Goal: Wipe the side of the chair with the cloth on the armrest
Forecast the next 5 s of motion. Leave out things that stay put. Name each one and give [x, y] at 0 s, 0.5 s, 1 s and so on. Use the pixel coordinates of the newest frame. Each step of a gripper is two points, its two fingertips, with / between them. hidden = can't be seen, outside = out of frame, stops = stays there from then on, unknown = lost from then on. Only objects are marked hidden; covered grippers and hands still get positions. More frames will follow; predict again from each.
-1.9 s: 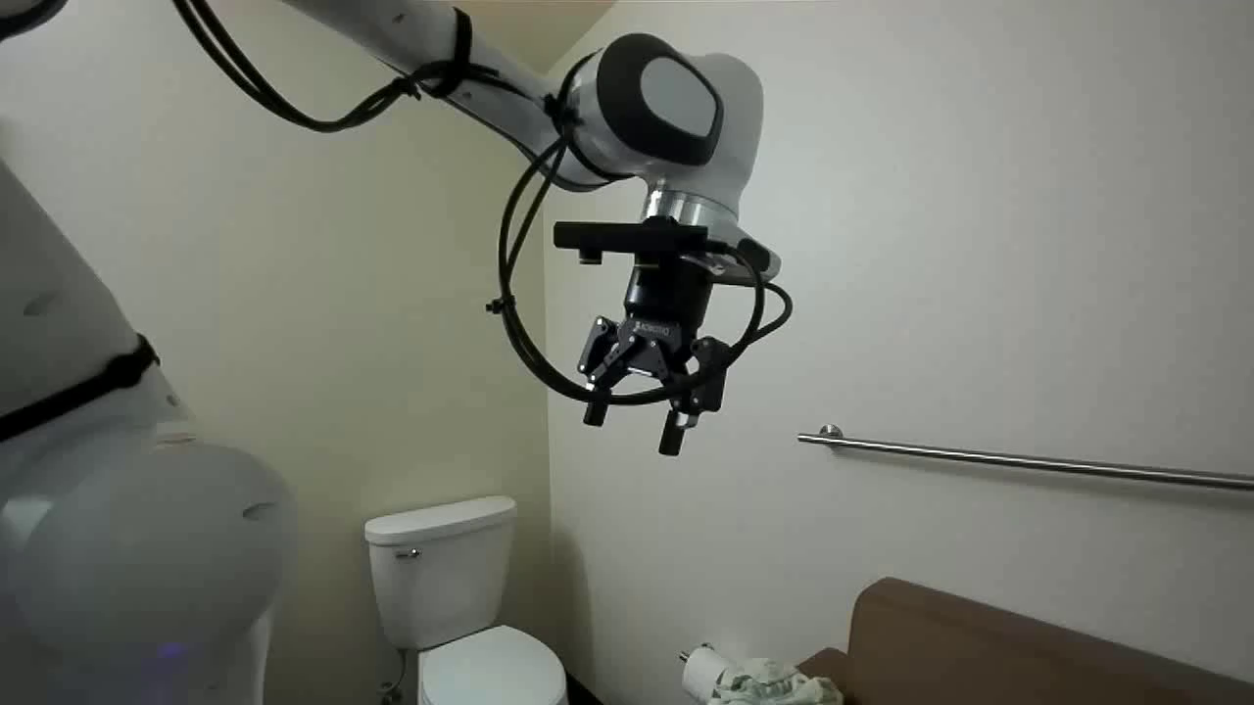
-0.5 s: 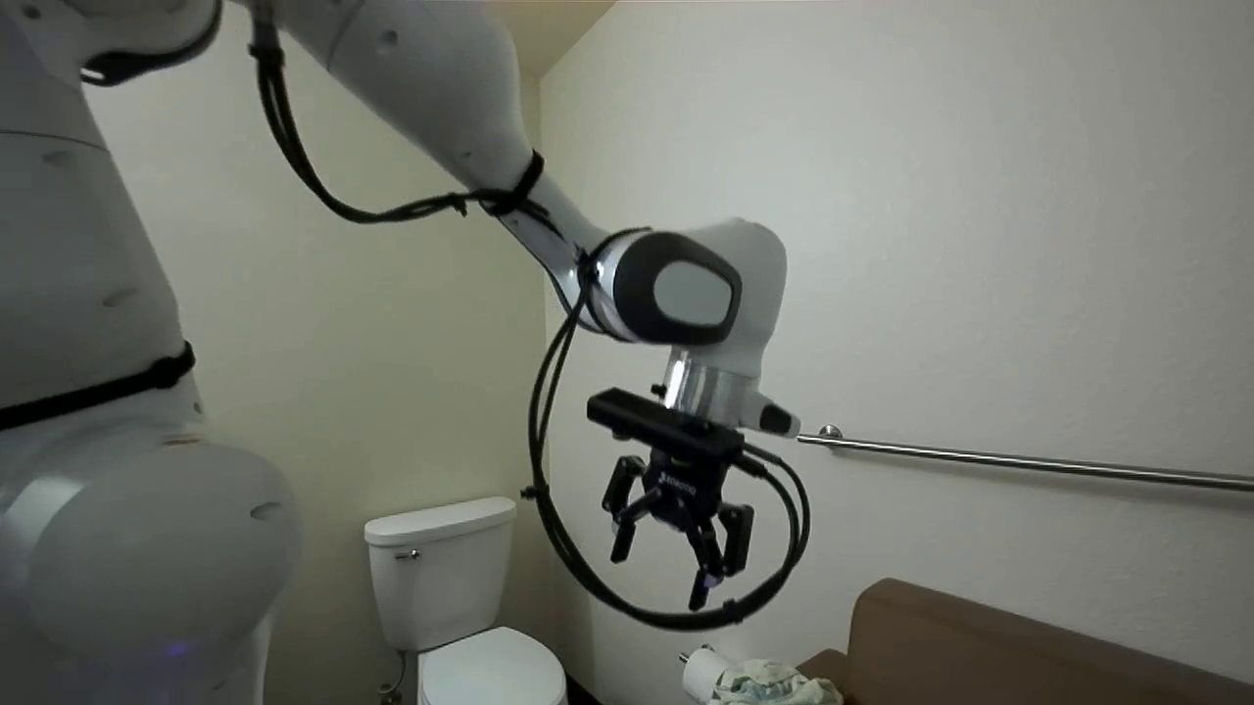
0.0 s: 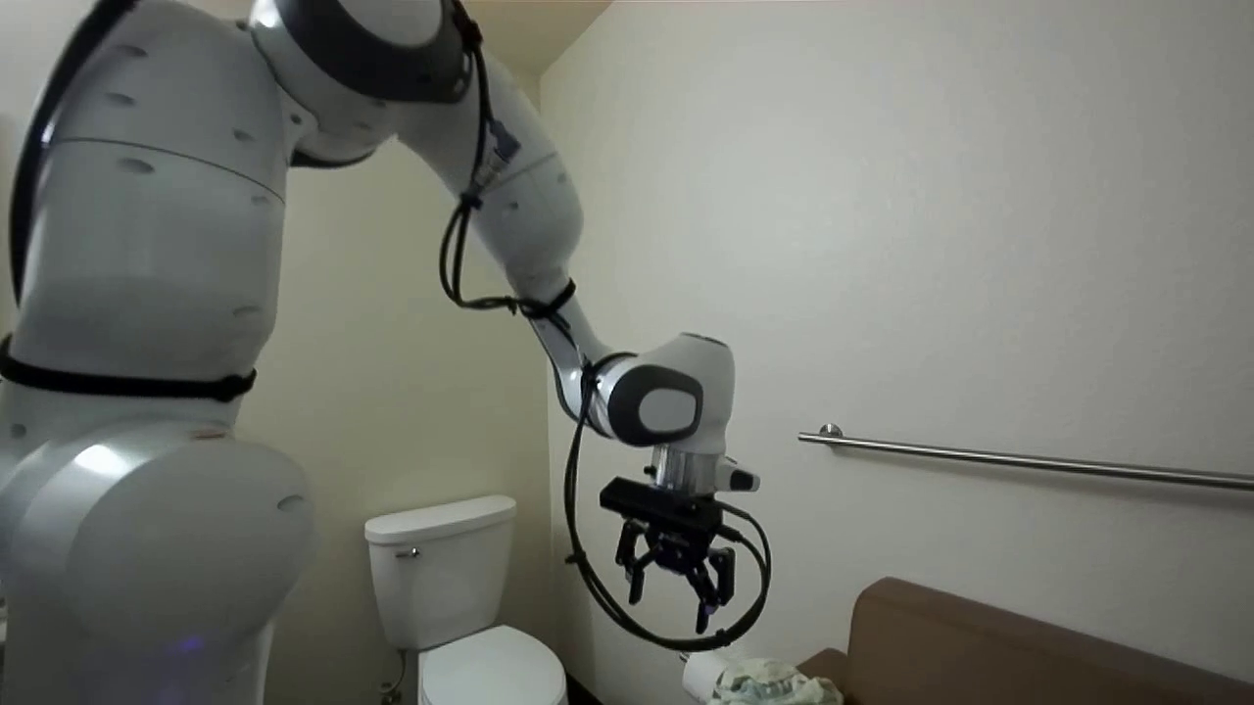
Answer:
gripper: [698, 631]/[637, 605] [727, 591]/[676, 589] [732, 588]/[682, 587] [728, 602]/[679, 597] [745, 663]/[696, 656] [756, 685]/[708, 684] outside outside [762, 663]/[718, 657] [780, 668]/[734, 663] outside/[738, 701]

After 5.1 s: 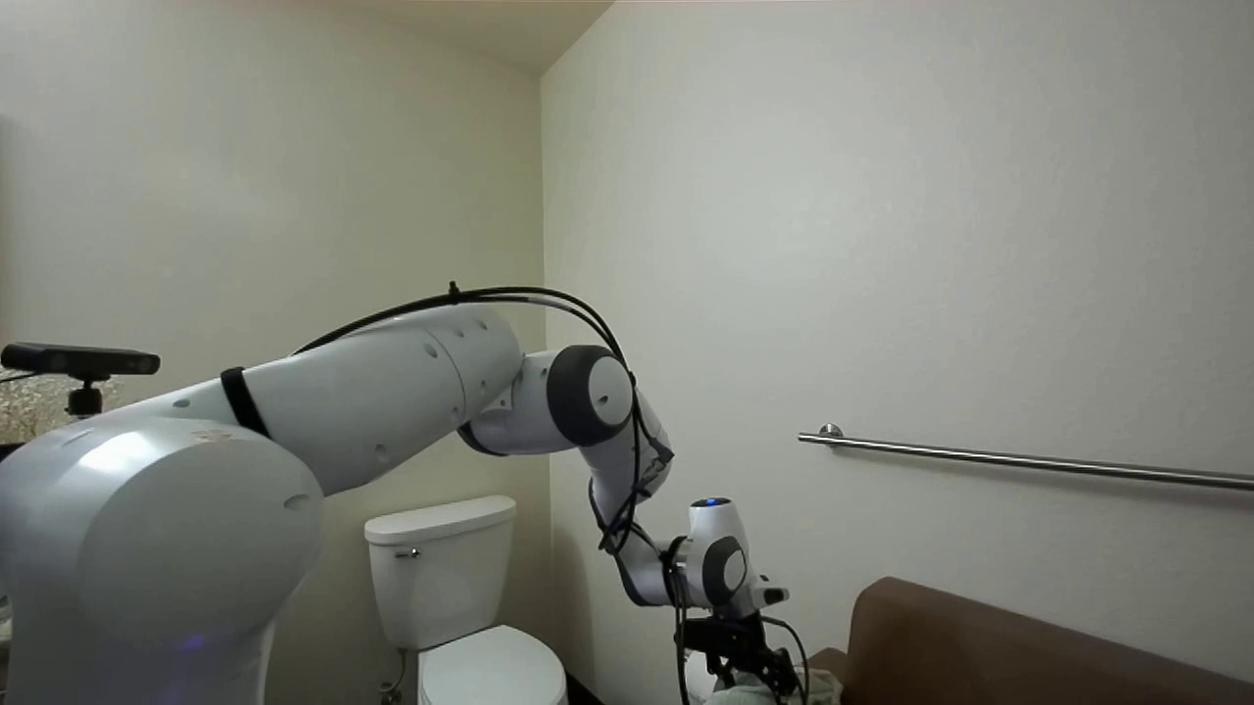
pale green patterned cloth: [772, 693] [766, 691] [756, 689] [734, 662] [704, 624] [687, 635] hidden hidden hidden hidden hidden
gripper: outside/[737, 701] outside/[740, 702] outside [740, 649]/[730, 649] [704, 595]/[694, 596] [691, 609]/[682, 611] [668, 641]/[660, 646] outside outside outside outside

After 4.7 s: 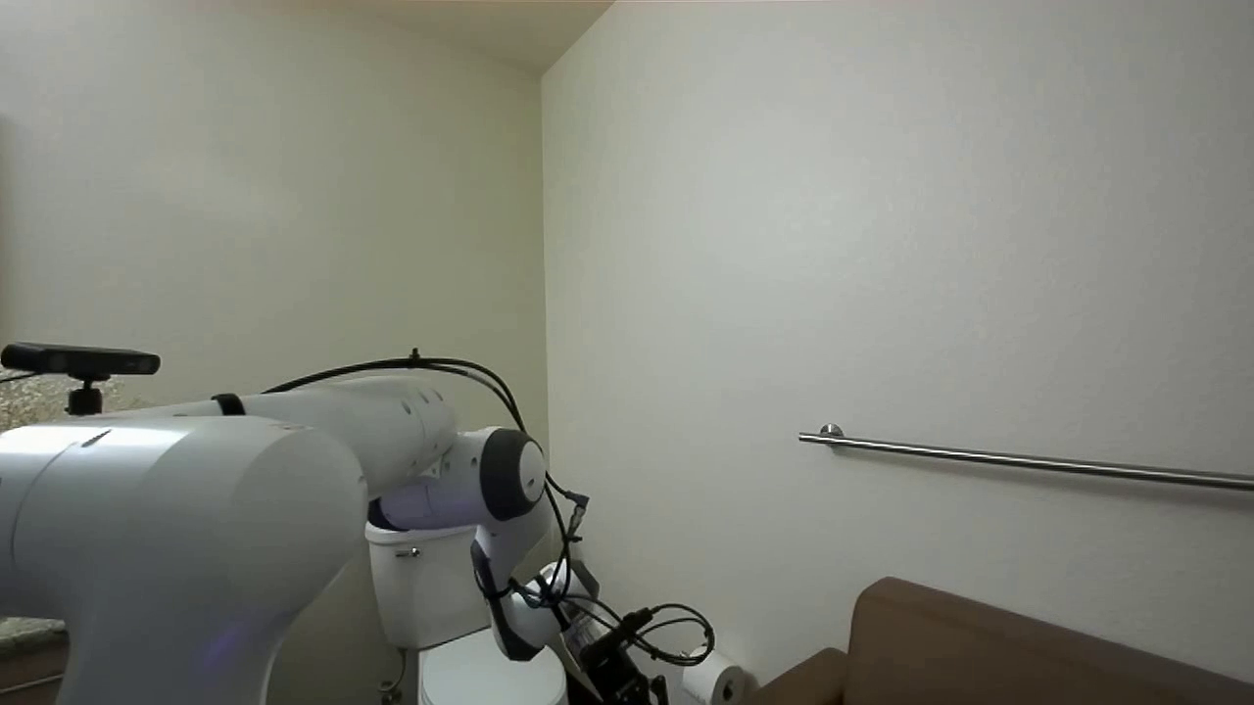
gripper: outside outside outside outside [650, 651]/[642, 654] outside outside outside outside outside outside

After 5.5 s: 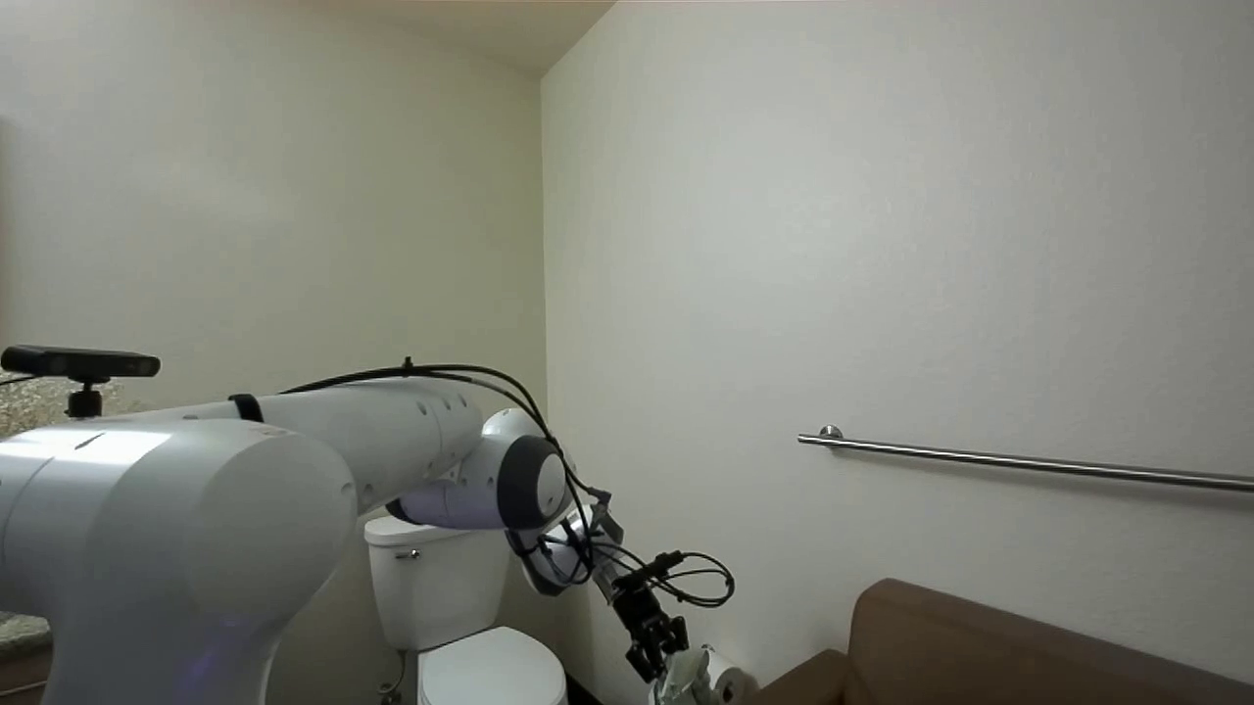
pale green patterned cloth: [684, 687] [679, 697] [660, 701] hidden hidden hidden [583, 702] [592, 699] [602, 695] [620, 695] [646, 699]
gripper: [691, 681]/[685, 686] [681, 701]/outside outside outside outside outside outside [611, 692]/[603, 693] [619, 701]/[611, 703] stops

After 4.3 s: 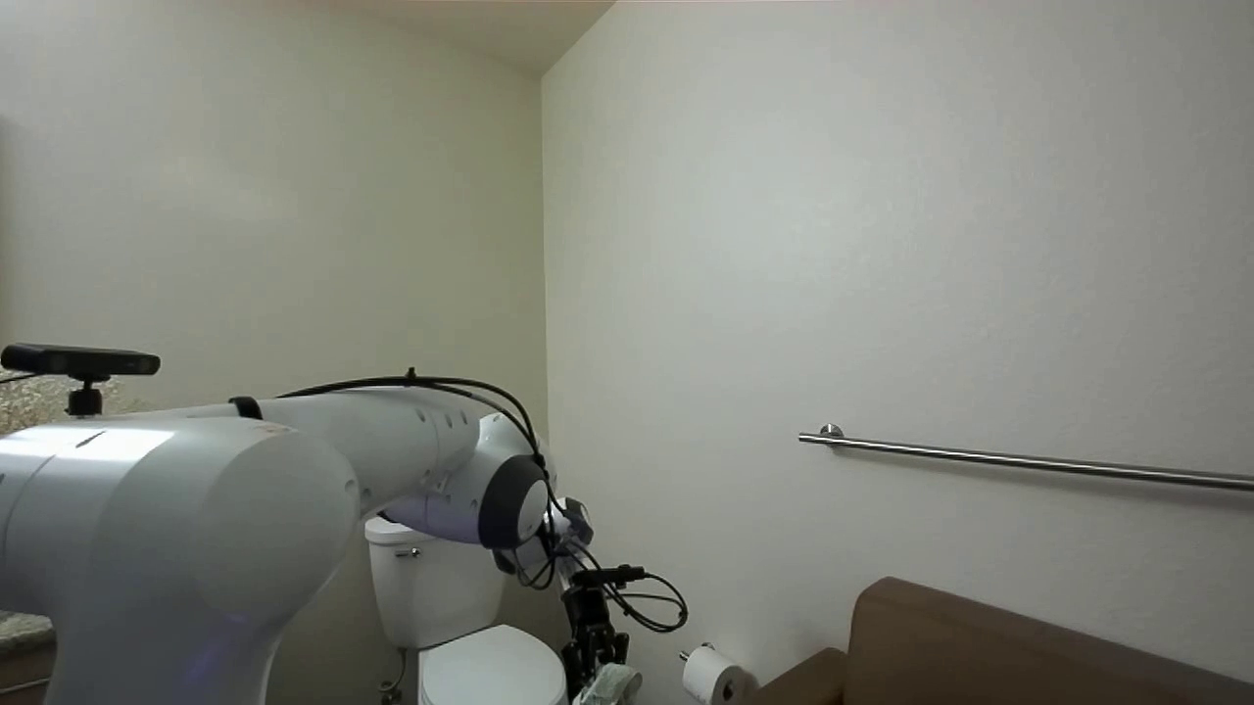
pale green patterned cloth: [607, 693] [634, 697] [661, 701] hidden hidden hidden hidden [625, 697] [652, 694] hidden hidden
gripper: [617, 700]/[610, 702] [610, 701]/[602, 703] outside outside outside outside outside outside [661, 694]/[654, 697] outside outside

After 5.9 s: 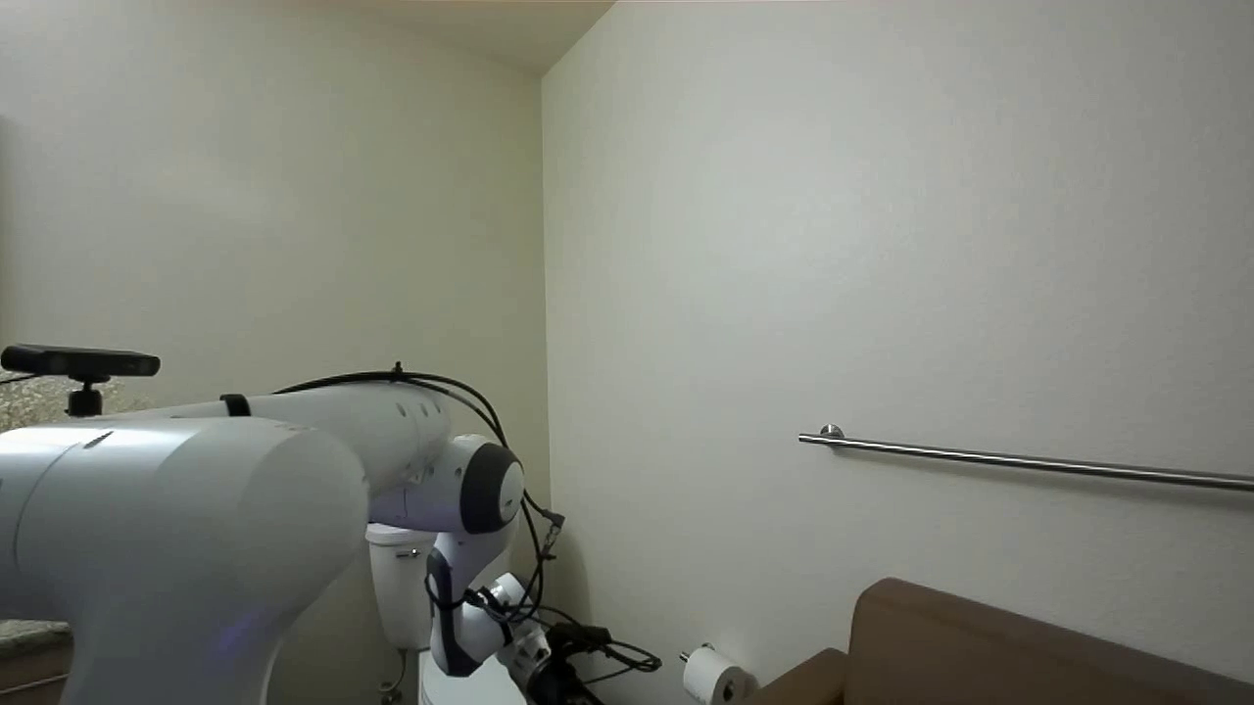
pale green patterned cloth: hidden hidden [748, 686] [742, 701] [721, 699] [702, 697] [708, 689] [714, 684] [720, 685] stops
gripper: outside [694, 695]/[687, 695] [778, 690]/[769, 689] outside outside outside outside outside outside outside/[768, 680] [835, 656]/[782, 641]

